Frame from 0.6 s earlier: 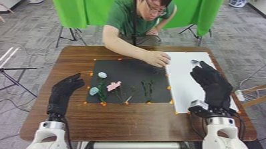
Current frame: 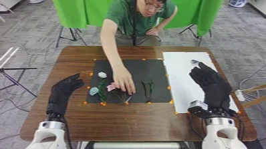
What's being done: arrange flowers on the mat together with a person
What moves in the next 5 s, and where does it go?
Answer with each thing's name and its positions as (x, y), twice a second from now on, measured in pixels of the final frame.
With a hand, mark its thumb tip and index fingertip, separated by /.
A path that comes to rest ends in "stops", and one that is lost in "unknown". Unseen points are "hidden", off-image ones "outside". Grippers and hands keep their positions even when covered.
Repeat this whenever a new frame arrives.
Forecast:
yellow flower: hidden hidden hidden hidden hidden (207, 67) (207, 67) hidden (196, 49) (152, 65) (144, 74)
right robot hand: (190, 74)/(199, 62) (191, 71)/(197, 60) (192, 68)/(195, 57) (195, 65)/(194, 55) (203, 64)/(200, 59) (210, 63)/(206, 63) (208, 67)/(204, 68) (209, 71)/(207, 70) (199, 50)/(196, 48) (154, 65)/(150, 62) (146, 73)/(142, 71)
human hand on the left: (132, 87)/(134, 93) (130, 67)/(131, 73) (128, 46)/(129, 52) (126, 30)/(127, 36) stops

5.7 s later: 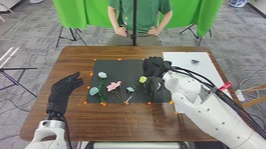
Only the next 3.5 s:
dark grey-blue flower: (195, 62) (195, 62) (195, 62) (195, 62) (195, 62) (183, 70) (171, 78) (159, 87)
left robot hand: (84, 82)/(79, 73) (84, 82)/(79, 73) (84, 82)/(81, 73) (88, 82)/(84, 74) (91, 81)/(87, 72) (92, 78)/(89, 70) (93, 76)/(90, 67) (95, 73)/(91, 64)
right robot hand: (147, 75)/(144, 73) (149, 74)/(145, 72) (185, 25)/(182, 15) (194, 72)/(202, 63) (192, 73)/(199, 65) (191, 70)/(199, 61) (191, 67)/(199, 57) (190, 65)/(199, 53)
human hand on the left: (126, 30)/(127, 36) (126, 30)/(127, 36) (126, 29)/(127, 36) (127, 30)/(128, 36) (180, 27)/(185, 31) (172, 46)/(176, 49) (165, 65)/(168, 68) (158, 84)/(160, 87)

